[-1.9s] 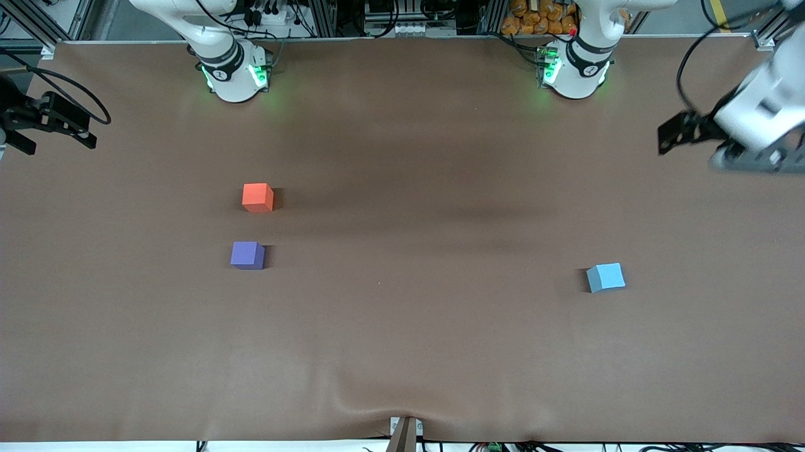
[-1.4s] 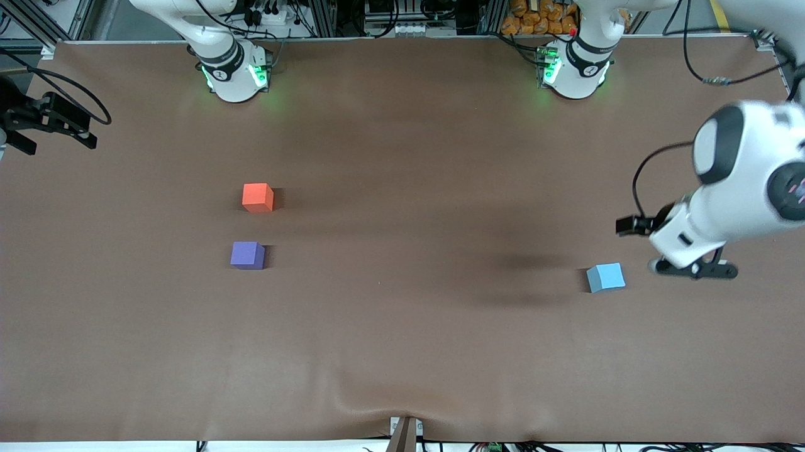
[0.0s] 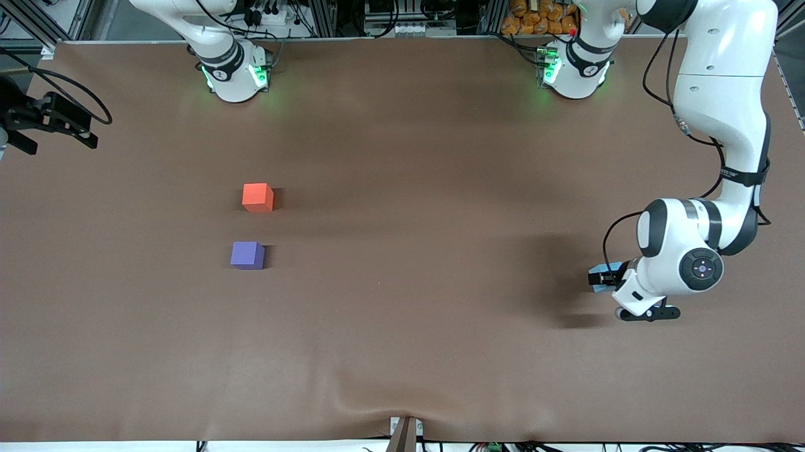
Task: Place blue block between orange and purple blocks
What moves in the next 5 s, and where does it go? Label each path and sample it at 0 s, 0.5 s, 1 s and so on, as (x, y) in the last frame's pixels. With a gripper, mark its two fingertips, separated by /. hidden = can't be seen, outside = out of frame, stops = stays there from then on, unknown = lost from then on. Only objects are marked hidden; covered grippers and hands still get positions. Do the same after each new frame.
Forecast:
light blue block: (606, 277) (606, 277) hidden hidden hidden hidden (418, 198) stops
robot's left gripper: (594, 281)/(629, 279) (593, 275)/(619, 273) (556, 271)/(577, 271) (444, 216)/(464, 216) (406, 188)/(425, 189) (422, 216)/(460, 215) (577, 239)/(622, 238) (626, 207)/(673, 208) (667, 175)/(720, 176) (679, 132)/(735, 134) (659, 126)/(714, 130)
robot's right gripper: (39, 150)/(95, 144) (40, 149)/(95, 144) (40, 149)/(96, 143) (41, 149)/(97, 143) (42, 149)/(97, 143) (58, 162)/(110, 156) (136, 183)/(182, 170) (272, 198)/(313, 192) (358, 213)/(394, 210) (387, 198)/(421, 197) (398, 198)/(430, 198)

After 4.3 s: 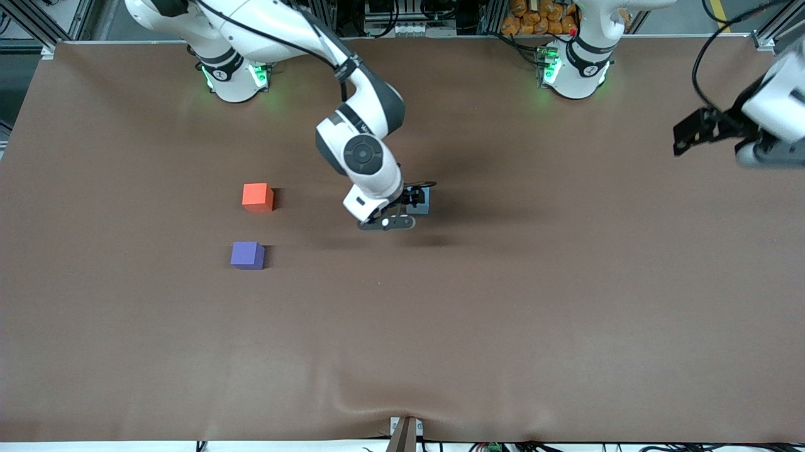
light blue block: (418, 198) (418, 198) (418, 198) hidden hidden (284, 225) (248, 222) stops
robot's left gripper: (678, 151)/(734, 152) (666, 126)/(722, 130) (665, 133)/(721, 136) (664, 139)/(719, 144) (672, 146)/(727, 150) (673, 151)/(728, 153) stops
robot's right gripper: (380, 206)/(414, 204) (396, 194)/(429, 194) (398, 198)/(430, 198) (406, 197)/(428, 197) (386, 202)/(404, 203) (277, 218)/(297, 220) (233, 218)/(252, 221) (237, 217)/(255, 218) stops

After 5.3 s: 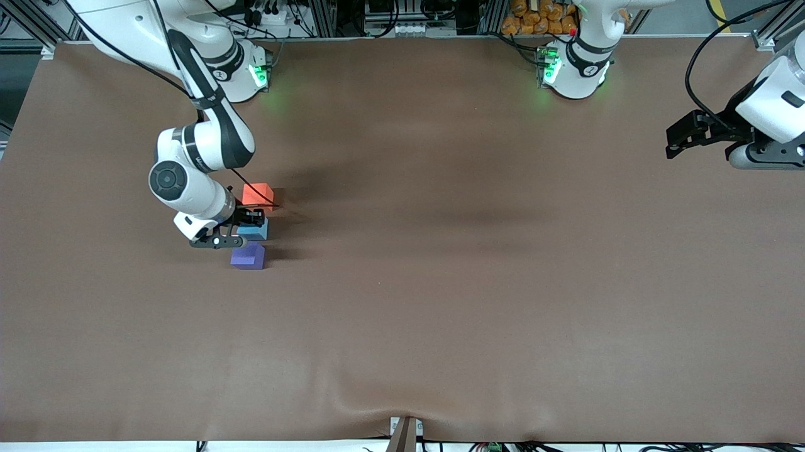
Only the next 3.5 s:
robot's right gripper: (241, 224)/(258, 224) (242, 224)/(259, 223) (226, 224)/(260, 224) (158, 240)/(200, 241) (55, 211)/(99, 216) (36, 139)/(89, 142) (48, 131)/(102, 126) (42, 133)/(98, 125)

